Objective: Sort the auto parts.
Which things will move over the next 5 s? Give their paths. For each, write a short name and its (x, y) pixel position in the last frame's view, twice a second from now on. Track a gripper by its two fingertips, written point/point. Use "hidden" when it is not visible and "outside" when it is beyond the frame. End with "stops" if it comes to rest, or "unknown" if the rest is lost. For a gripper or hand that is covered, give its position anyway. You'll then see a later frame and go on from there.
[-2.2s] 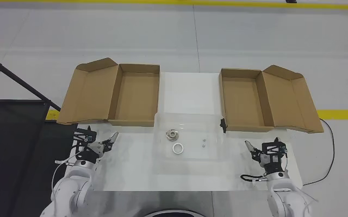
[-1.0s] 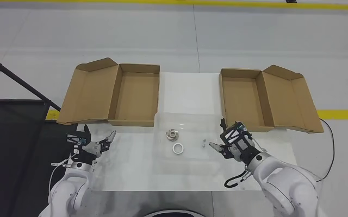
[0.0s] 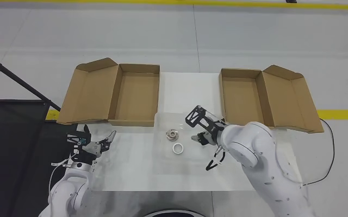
small silver nut: hidden hidden hidden hidden hidden (204, 122) (215, 110) (226, 98) (235, 90) (240, 84) hidden
robot's right gripper: (190, 139)/(209, 119) (197, 139)/(208, 129) (199, 141)/(208, 133) (202, 141)/(208, 135) (204, 139)/(204, 138) (204, 121)/(205, 121) (207, 115)/(207, 115) (221, 98)/(221, 98) (237, 89)/(237, 89) (240, 81)/(240, 81) (244, 91)/(244, 91)

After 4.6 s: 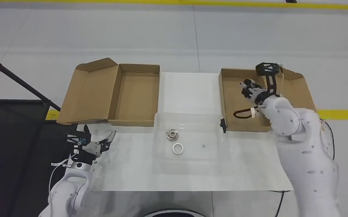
small silver nut: (240, 83) hidden hidden hidden hidden hidden (242, 107) stops
small silver nut: (203, 145) (203, 145) (203, 145) (203, 145) (203, 145) (203, 145) (203, 145) hidden hidden hidden (200, 133)
robot's right gripper: (241, 83)/(241, 83) (244, 94)/(244, 94) (243, 104)/(243, 104) (236, 106)/(246, 106) (233, 94)/(256, 94) (226, 106)/(253, 101) (202, 142)/(220, 123) (194, 149)/(208, 132) (198, 149)/(207, 138) (198, 149)/(207, 140) (200, 137)/(200, 137)

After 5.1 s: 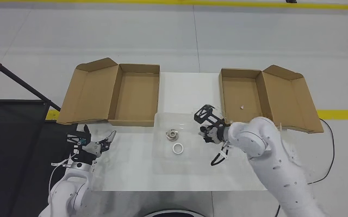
small silver nut: (200, 133) (214, 120) (229, 107) (241, 96) hidden hidden hidden hidden hidden (241, 114) (241, 114)
robot's left gripper: (83, 126)/(117, 132) (83, 126)/(117, 132) (83, 126)/(117, 132) (83, 126)/(117, 132) (83, 126)/(117, 132) (83, 126)/(117, 132) (81, 117)/(117, 126) (103, 95)/(137, 122) (146, 91)/(165, 128) (147, 93)/(165, 130) (184, 107)/(181, 144)
robot's right gripper: (200, 132)/(200, 132) (217, 99)/(218, 98) (235, 90)/(235, 90) (242, 99)/(243, 99) (242, 112)/(242, 112) (235, 114)/(248, 112) (235, 107)/(259, 105) (235, 106)/(270, 97) (250, 137)/(281, 116) stops

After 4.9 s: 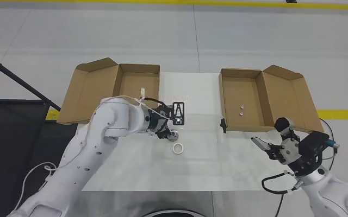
silver metal ring: (178, 148) (178, 148) (178, 148) (178, 148) (178, 148) (179, 148) (182, 144) (186, 136) (192, 127) (201, 114) (206, 94)
robot's left gripper: (176, 104)/(176, 141) (192, 115)/(184, 149) (191, 124)/(182, 151) (187, 130)/(179, 153) (185, 135)/(180, 149) (185, 138)/(180, 149) (184, 143)/(183, 143) (192, 129)/(192, 129) (190, 122)/(190, 122) (205, 105)/(205, 106) (208, 87)/(208, 88)

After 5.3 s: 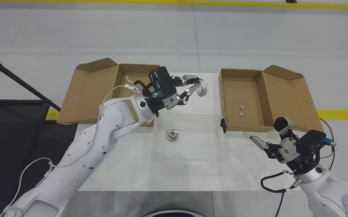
silver metal ring: (201, 87) (167, 74) (152, 71) (145, 84) (139, 96) stops
robot's left gripper: (200, 79)/(200, 80) (164, 67)/(165, 68) (148, 67)/(148, 67) (132, 84)/(132, 84) (136, 94)/(136, 94) (130, 80)/(152, 90) (161, 75)/(179, 100) (185, 106)/(187, 143) (184, 111)/(185, 147) (183, 121)/(184, 148) (175, 125)/(177, 144)

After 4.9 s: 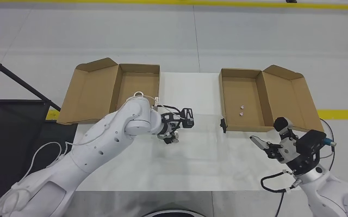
flanged metal hub: (172, 135) (172, 135) (172, 135) (172, 135) (179, 127) (190, 113) (201, 96) (203, 89) (172, 90) (154, 93) (144, 98)
robot's left gripper: (175, 125)/(177, 145) (173, 124)/(176, 143) (173, 127)/(176, 142) (172, 128)/(175, 140) (180, 126)/(182, 132) (189, 110)/(191, 115) (199, 92)/(200, 100) (207, 84)/(208, 91) (176, 85)/(179, 91) (150, 90)/(154, 95) (141, 91)/(145, 95)

